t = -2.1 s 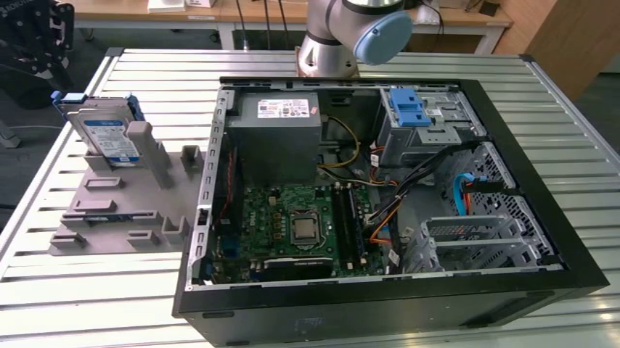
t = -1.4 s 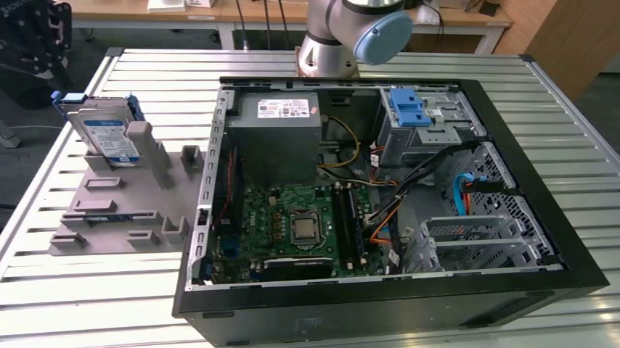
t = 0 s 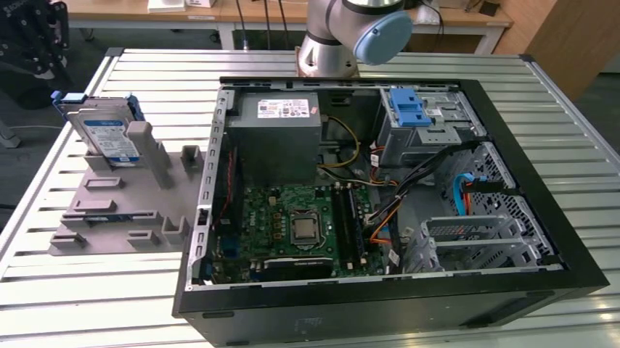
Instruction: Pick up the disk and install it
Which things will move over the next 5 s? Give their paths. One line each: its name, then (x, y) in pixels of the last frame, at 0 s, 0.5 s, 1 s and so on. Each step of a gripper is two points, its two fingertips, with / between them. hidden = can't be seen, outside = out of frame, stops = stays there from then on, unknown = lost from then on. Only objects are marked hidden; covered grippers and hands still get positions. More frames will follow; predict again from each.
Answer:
gripper: (68, 86)/(64, 90) (72, 82)/(60, 94) (74, 78)/(57, 98) (74, 78)/(57, 98) (75, 79)/(58, 98) (74, 79)/(58, 99) (75, 79)/(59, 99) (77, 81)/(61, 100) (78, 83)/(62, 102) stops

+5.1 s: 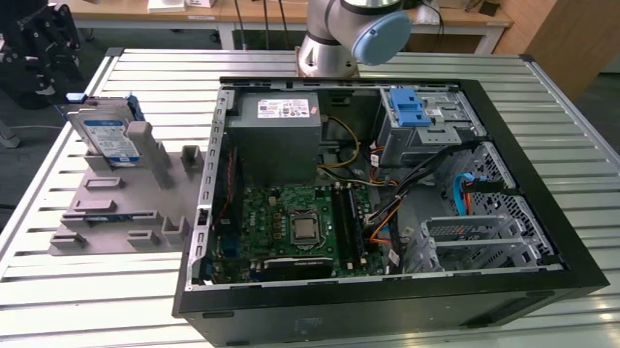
gripper: (80, 85)/(64, 104) (81, 87)/(66, 106) (81, 88)/(66, 107) (82, 90)/(67, 109) (82, 91)/(67, 110) (83, 90)/(66, 112) (83, 91)/(67, 113) (84, 91)/(68, 114) (85, 93)/(69, 115) stops

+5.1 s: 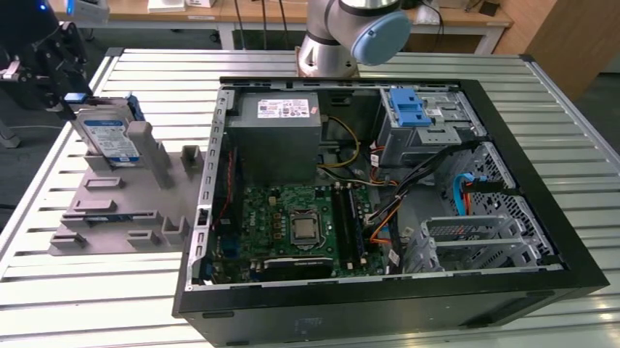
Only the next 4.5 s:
gripper: (87, 97)/(72, 119) (88, 99)/(73, 121) (88, 99)/(73, 121) (89, 99)/(74, 121) (90, 100)/(76, 122) (91, 101)/(76, 123) (90, 105)/(79, 121) stops

